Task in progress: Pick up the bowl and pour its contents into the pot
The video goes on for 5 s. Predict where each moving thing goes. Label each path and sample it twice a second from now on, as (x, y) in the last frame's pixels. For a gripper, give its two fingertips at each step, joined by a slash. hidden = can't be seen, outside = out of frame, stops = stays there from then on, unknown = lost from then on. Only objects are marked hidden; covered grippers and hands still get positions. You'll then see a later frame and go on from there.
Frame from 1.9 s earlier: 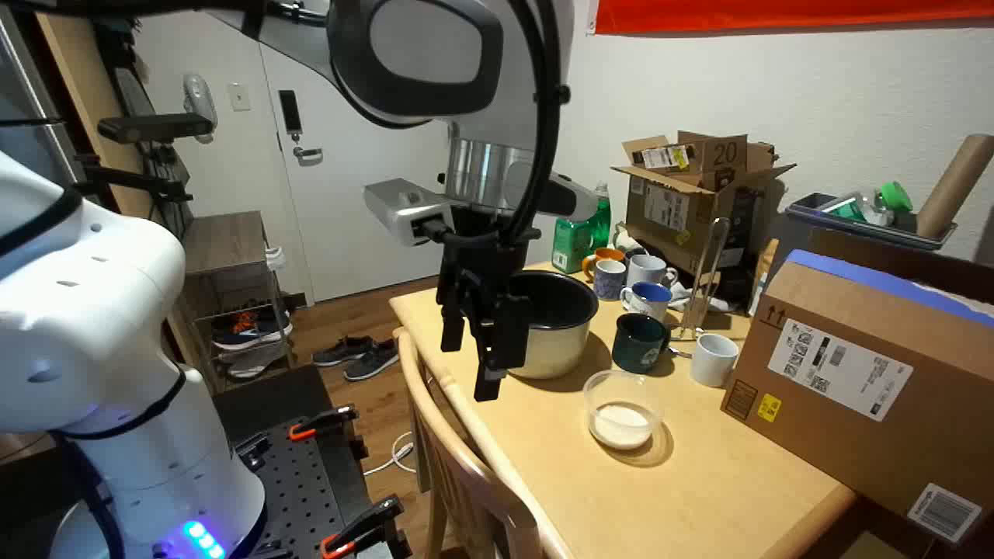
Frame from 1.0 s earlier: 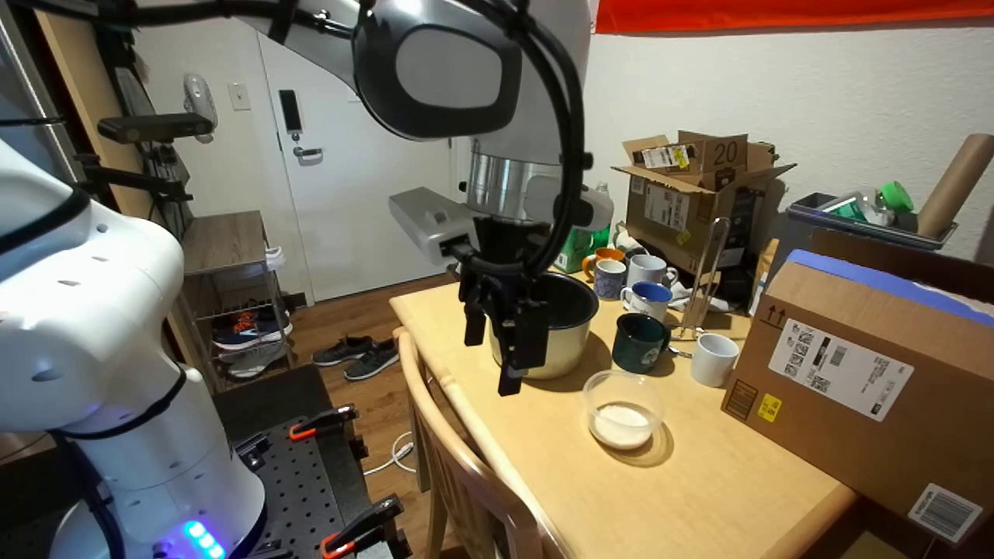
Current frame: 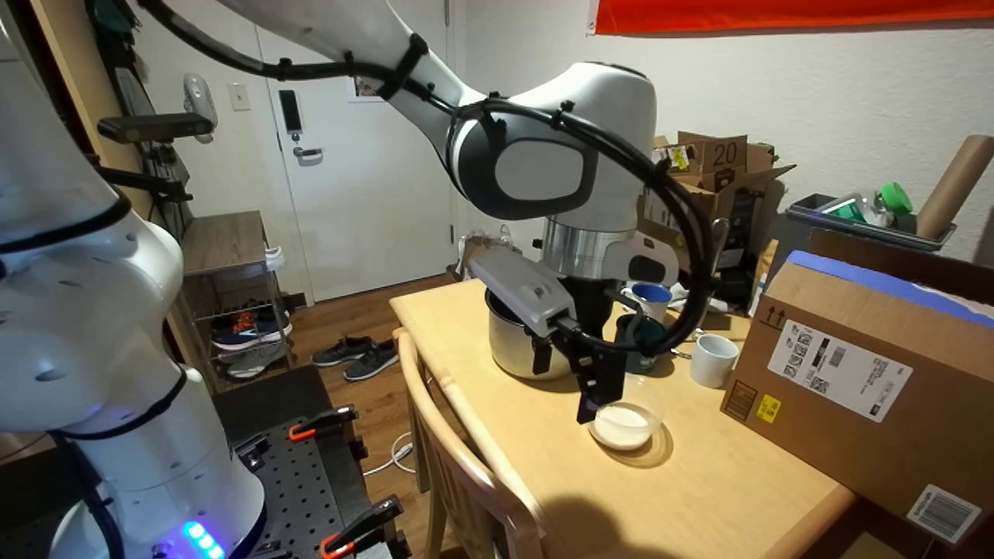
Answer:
gripper: (587, 416)/(544, 373) (564, 363)/(523, 335) (561, 355)/(526, 330) (591, 363)/(555, 337) (601, 363)/(563, 338) (643, 382)/(601, 354) (674, 416)/(626, 388) (674, 434)/(628, 403) (667, 444)/(639, 424) (659, 434)/(653, 430) (663, 427)/(660, 425)

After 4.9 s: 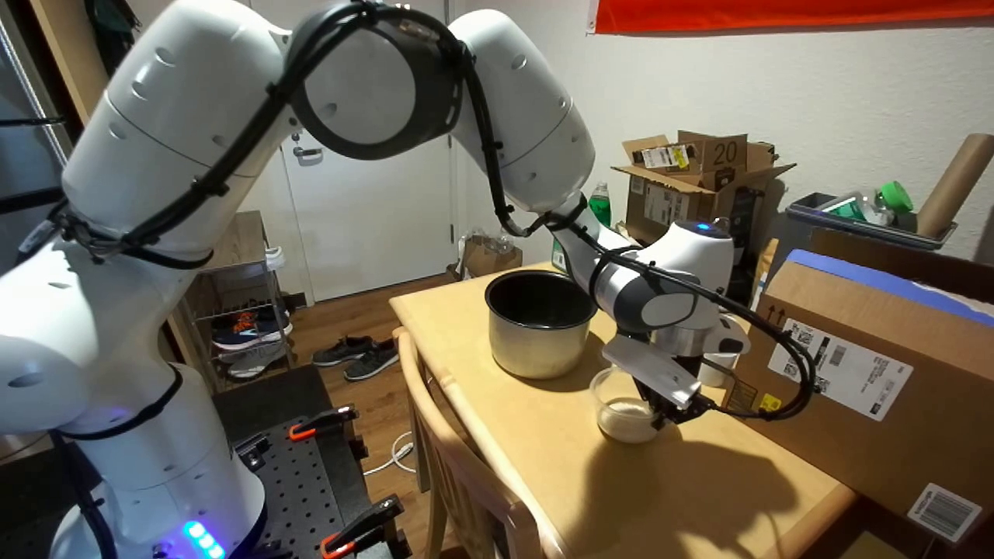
clear plastic bowl: (631, 404) (635, 403) (639, 392) (639, 368) (640, 343) (631, 317) (619, 295) (610, 284) (601, 282) (593, 280) (593, 273)
gripper: (662, 427)/(659, 425) (668, 426)/(666, 425) (673, 417)/(670, 415) (681, 391)/(678, 390) (680, 353)/(677, 351) (671, 315)/(668, 314) (657, 290)/(654, 290) (642, 273)/(639, 274) (627, 268)/(624, 269) (618, 265)/(616, 266) (618, 255)/(616, 256)

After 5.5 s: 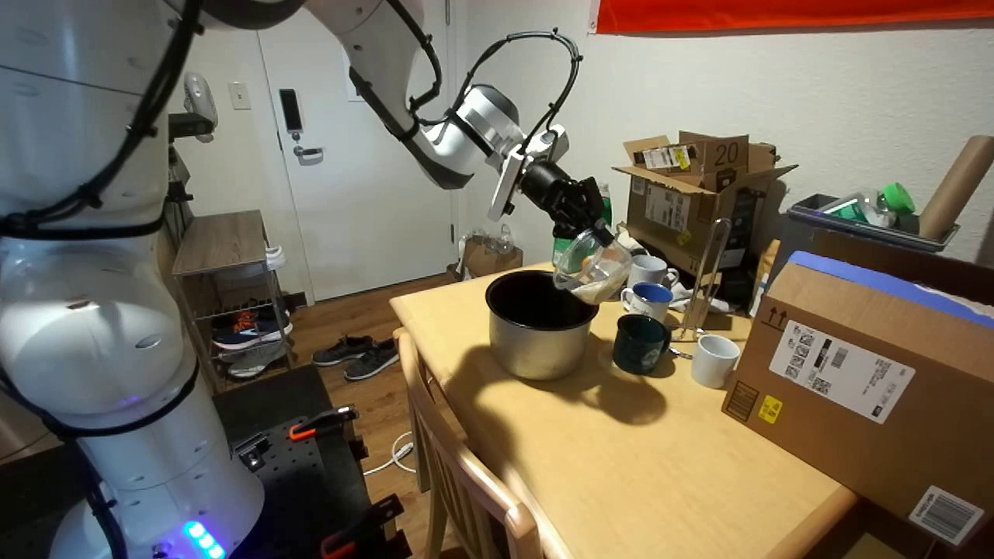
gripper: (610, 242)/(608, 244) (601, 235)/(600, 237) (599, 233)/(598, 235) (597, 232)/(597, 235) (600, 231)/(599, 233) (599, 229)/(598, 231) (599, 227)/(598, 229) (600, 227)/(599, 230) (594, 229)/(593, 231) (586, 227)/(585, 229) (594, 220)/(594, 223)

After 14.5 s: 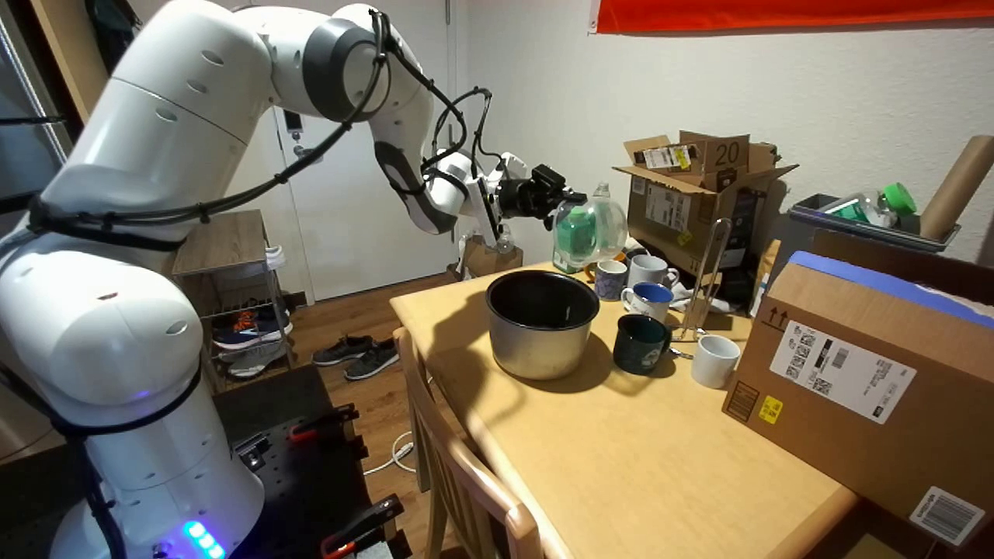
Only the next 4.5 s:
clear plastic bowl: (590, 231) (589, 231) (589, 231) (589, 231) (598, 232) (607, 233) (619, 254) (631, 275) (621, 327) (606, 376)
gripper: (583, 200)/(583, 202) (581, 200)/(582, 202) (580, 200)/(580, 202) (581, 199)/(581, 201) (587, 201)/(588, 203) (600, 201)/(601, 203) (623, 212)/(622, 214) (633, 247)/(633, 249) (623, 303)/(623, 304) (610, 371)/(609, 371)

